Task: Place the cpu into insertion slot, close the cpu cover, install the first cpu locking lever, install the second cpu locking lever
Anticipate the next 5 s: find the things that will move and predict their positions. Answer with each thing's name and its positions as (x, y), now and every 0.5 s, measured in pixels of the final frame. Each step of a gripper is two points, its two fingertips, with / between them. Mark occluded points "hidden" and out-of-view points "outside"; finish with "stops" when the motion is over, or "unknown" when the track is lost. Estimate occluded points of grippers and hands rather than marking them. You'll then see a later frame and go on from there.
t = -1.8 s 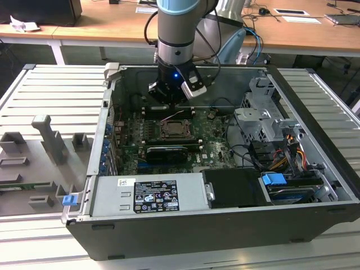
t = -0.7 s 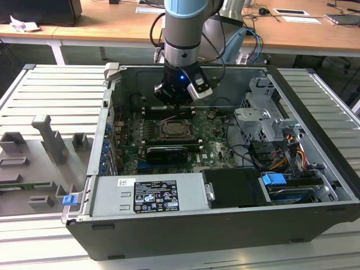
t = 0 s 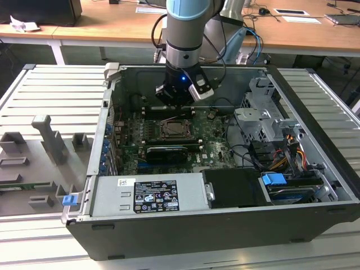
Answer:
metal cpu locking lever: (173, 118) (173, 118) (173, 120) (172, 125) (172, 128) stops
gripper: (177, 117)/(177, 117) (178, 117)/(177, 117) (178, 117)/(178, 117) (179, 119)/(179, 119) (179, 121)/(179, 121) (179, 120)/(179, 120) (180, 122)/(179, 122) stops

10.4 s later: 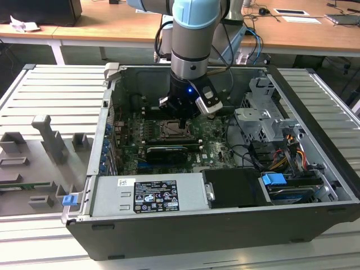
metal cpu locking lever: (172, 129) (172, 129) (172, 129) (172, 129) (172, 129) (172, 129) (172, 129) (172, 129) (171, 130) (168, 131) (165, 131)
gripper: (182, 130)/(181, 130) (182, 130)/(182, 130) (182, 130)/(182, 130) (182, 132)/(182, 132) (182, 133)/(182, 133) (183, 132)/(182, 132) (183, 131)/(183, 131) (184, 136)/(184, 136) (183, 136)/(182, 136) (176, 137)/(176, 137) (170, 139)/(170, 139)

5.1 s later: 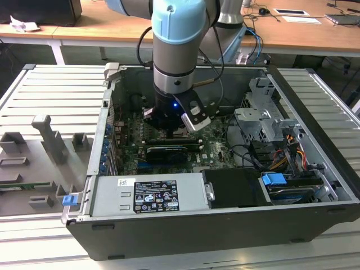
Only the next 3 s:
gripper: (169, 140)/(169, 140) (166, 141)/(166, 141) (161, 143)/(161, 143) (160, 144)/(160, 144) (160, 143)/(159, 143) stops

